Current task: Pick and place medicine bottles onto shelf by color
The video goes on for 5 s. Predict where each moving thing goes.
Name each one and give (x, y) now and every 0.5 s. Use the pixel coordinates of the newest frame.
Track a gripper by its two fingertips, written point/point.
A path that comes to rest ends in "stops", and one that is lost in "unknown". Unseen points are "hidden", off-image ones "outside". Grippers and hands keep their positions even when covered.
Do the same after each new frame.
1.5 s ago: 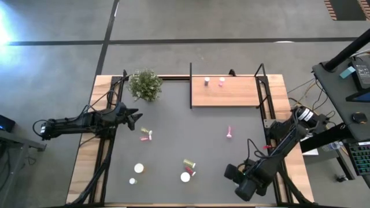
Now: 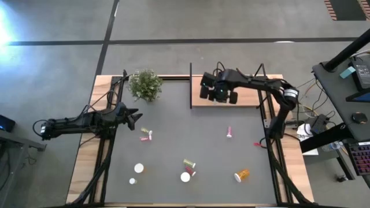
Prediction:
robot's right gripper: (213, 100)/(217, 101) (206, 90)/(210, 91) (204, 88)/(208, 89) (205, 89)/(209, 90) (203, 87)/(207, 89) (203, 87)/(208, 89) (202, 82)/(211, 85) (211, 74)/(220, 76) (220, 83)/(227, 84) (224, 102)/(227, 101) (226, 113)/(229, 111)

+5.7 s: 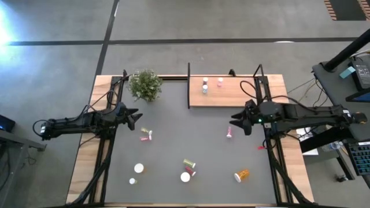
robot's left gripper: (138, 110)/(142, 114) (138, 110)/(142, 114) (139, 107)/(143, 111) (133, 91)/(135, 94) (142, 100)/(141, 103) (151, 114)/(149, 115) (158, 124)/(157, 125) (164, 131)/(162, 130) (166, 128)/(164, 128) (179, 124)/(179, 123) (189, 145)/(193, 142)
robot's right gripper: (229, 122)/(231, 117) (227, 123)/(229, 119) (226, 124)/(228, 120) (225, 126)/(227, 121) (224, 127)/(227, 122) (226, 126)/(228, 121) (230, 126)/(232, 122) (232, 130)/(234, 125) stops

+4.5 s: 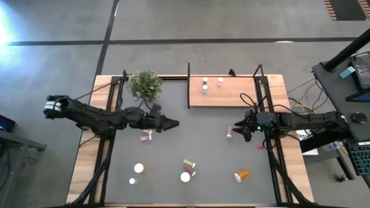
amber bottle with white cap: (140, 169) (140, 169) (140, 169) (140, 169) hidden hidden hidden (149, 161) (168, 148) (182, 133) (183, 122)
robot's left gripper: (179, 124)/(179, 123) (189, 145)/(193, 142) (157, 157)/(165, 157) (135, 161)/(147, 163) (133, 167)/(148, 169) (134, 170)/(148, 171) (137, 169)/(145, 170) (147, 162)/(154, 163) (168, 150)/(174, 152) (180, 130)/(185, 133) (182, 119)/(187, 123)

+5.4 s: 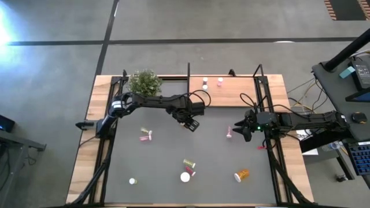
amber bottle with white cap: (185, 177) (185, 177) (185, 177) (185, 177) (185, 177) (185, 177) (185, 176) (184, 172) (187, 154) (187, 137) (186, 132)
robot's left gripper: (181, 119)/(186, 123) (183, 117)/(191, 122) (178, 119)/(191, 125) (174, 147)/(189, 151) (176, 169)/(191, 171) (178, 177)/(193, 179) (180, 176)/(191, 177) (182, 172)/(190, 173) (186, 150)/(194, 151) (183, 134)/(191, 135) (184, 131)/(191, 132)

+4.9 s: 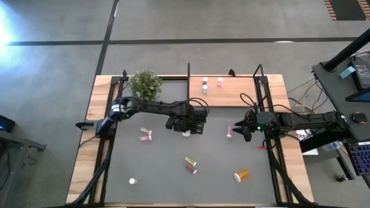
small green bottle with white cap: (133, 181) (133, 181) (133, 181) (133, 181) (133, 181) (133, 181) hidden hidden hidden hidden (155, 159)
robot's left gripper: (183, 130)/(191, 131) (184, 128)/(191, 129) (183, 128)/(193, 129) (179, 128)/(192, 131) (158, 148)/(173, 151) (135, 168)/(151, 168) (123, 179)/(139, 178) (125, 182)/(139, 183) (130, 182)/(135, 183) (136, 178)/(140, 178) (156, 159)/(159, 158)

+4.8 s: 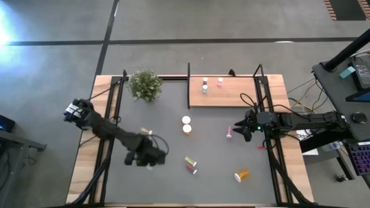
small green bottle with white cap: (149, 167) (163, 147) (170, 130) (175, 120) stops
robot's left gripper: (148, 167)/(152, 167) (163, 146)/(166, 146) (170, 123)/(173, 124) (175, 118)/(178, 120) (176, 118)/(179, 120) (175, 116)/(181, 119) (160, 97)/(167, 101) (139, 93)/(146, 97) (139, 93)/(144, 96) (143, 95)/(146, 98) (143, 97)/(146, 100)

